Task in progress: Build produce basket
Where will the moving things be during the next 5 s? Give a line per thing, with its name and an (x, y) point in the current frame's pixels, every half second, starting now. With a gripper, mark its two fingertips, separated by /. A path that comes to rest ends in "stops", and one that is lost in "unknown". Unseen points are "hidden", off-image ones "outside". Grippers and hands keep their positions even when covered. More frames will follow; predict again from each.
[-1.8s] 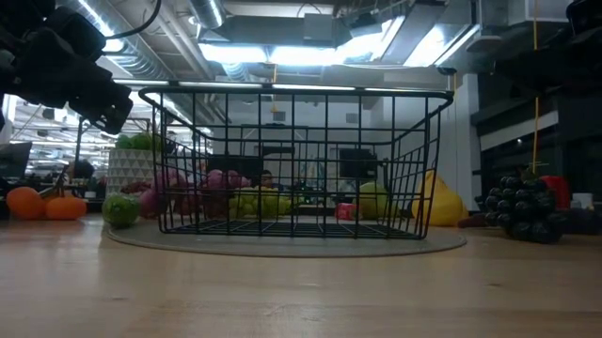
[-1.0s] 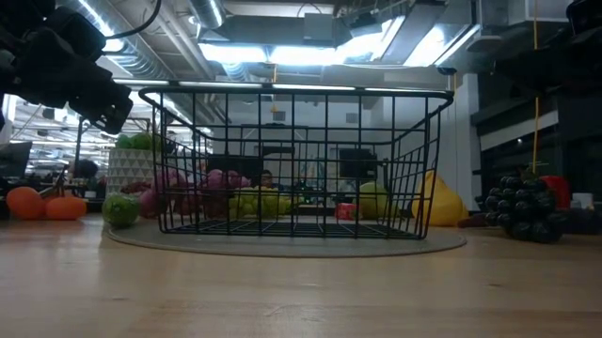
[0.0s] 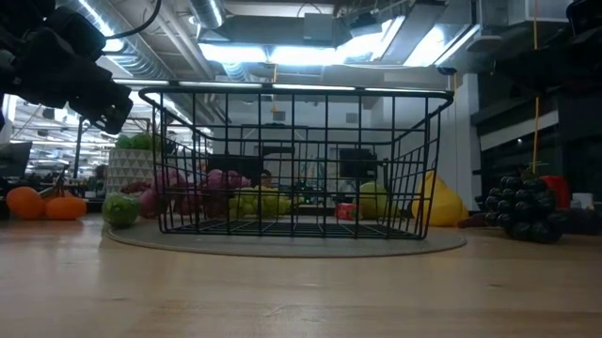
robot's left gripper: (126, 91)/(110, 78) (144, 66)/(131, 52) (140, 32)/(124, 16) (141, 33)/(126, 17) (142, 34)/(127, 17) (142, 34)/(127, 18) (154, 42)/(143, 27) stops
robot's right gripper: (509, 82)/(492, 86) (509, 82)/(492, 86) (492, 90)/(482, 87) (529, 69)/(507, 75) (554, 47)/(525, 60) (478, 71)/(471, 84) (464, 59)/(461, 70) (454, 89)/(460, 96) (426, 120)/(434, 124) (422, 170)/(430, 172) (422, 173)/(430, 176)

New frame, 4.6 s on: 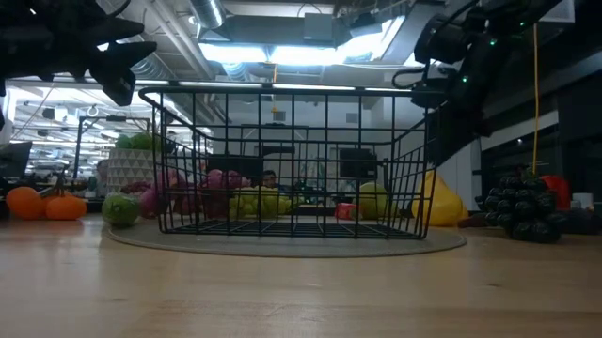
yellow pear: (437, 202) (437, 202) (437, 202) (438, 201) (411, 164) (371, 110) (332, 45) (313, 45) (289, 104) (261, 180) (242, 195)
robot's right gripper: (422, 172)/(430, 175) (422, 173)/(430, 176) (425, 174)/(429, 176) (426, 174)/(426, 174) (409, 151)/(409, 151) (369, 72)/(369, 72) outside (304, 4)/(304, 6) (301, 12)/(301, 14) (301, 10)/(301, 18) (304, 14)/(304, 26)

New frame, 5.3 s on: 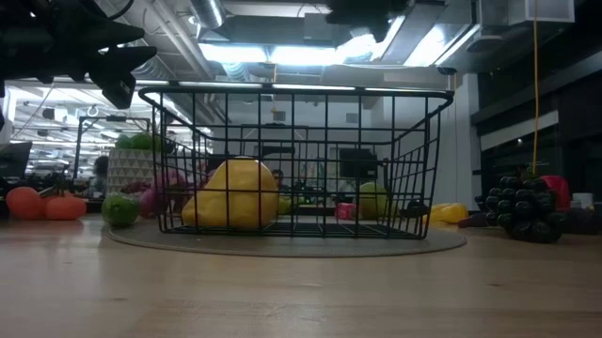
red bell pepper: (546, 198) (546, 198) (546, 198) (546, 198) (546, 198) (546, 198) (545, 198) (543, 198) (543, 198) (542, 194) (478, 126)
robot's right gripper: (335, 17)/(334, 28) (419, 51)/(423, 57) (484, 108)/(493, 108) (516, 116)/(523, 115) (530, 159)/(538, 157) (517, 182)/(526, 180) (516, 184)/(526, 182) (512, 195)/(521, 192) (512, 193)/(515, 192) (514, 191)/(514, 191) (458, 124)/(458, 124)

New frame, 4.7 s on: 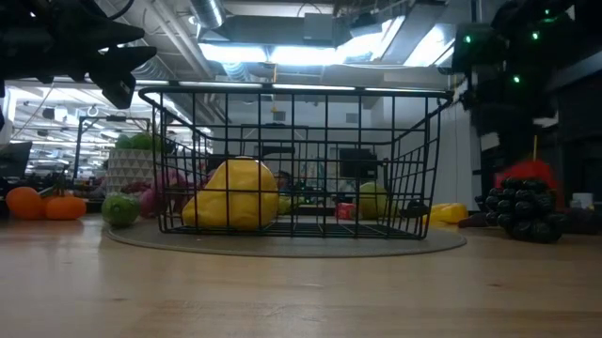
yellow pear: (234, 195) (234, 195) (234, 195) (233, 195) (218, 195) stops
red bell pepper: (530, 189) (444, 85) (370, 2) (334, 38) (261, 186) (253, 196) stops
robot's right gripper: (496, 174)/(497, 174) (431, 76)/(431, 76) outside outside outside (364, 16)/(364, 19) (410, 73)/(413, 72) (423, 107)/(426, 107) (412, 153)/(415, 152) (420, 157)/(423, 154) (414, 170)/(416, 169)

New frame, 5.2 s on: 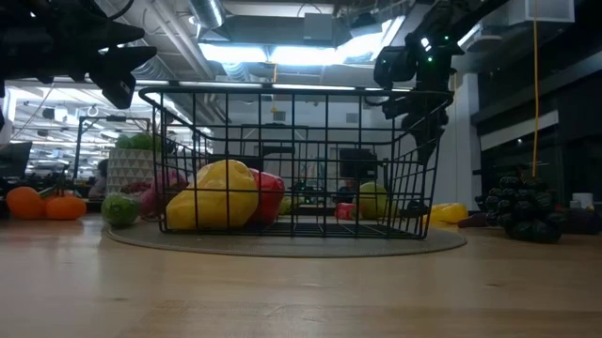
green pear: (373, 201) (373, 201) (373, 201) (373, 201) (373, 201) (373, 201) (372, 200) (371, 195) (370, 190) (365, 168) (351, 98)
robot's right gripper: (418, 171)/(419, 170) (402, 170)/(404, 168) (403, 171)/(405, 171) (406, 196)/(408, 193) (400, 212)/(404, 209) (392, 215)/(398, 213) (391, 217)/(398, 215) (385, 225)/(392, 222) (389, 225)/(390, 225) (385, 187)/(385, 187) (362, 89)/(362, 89)

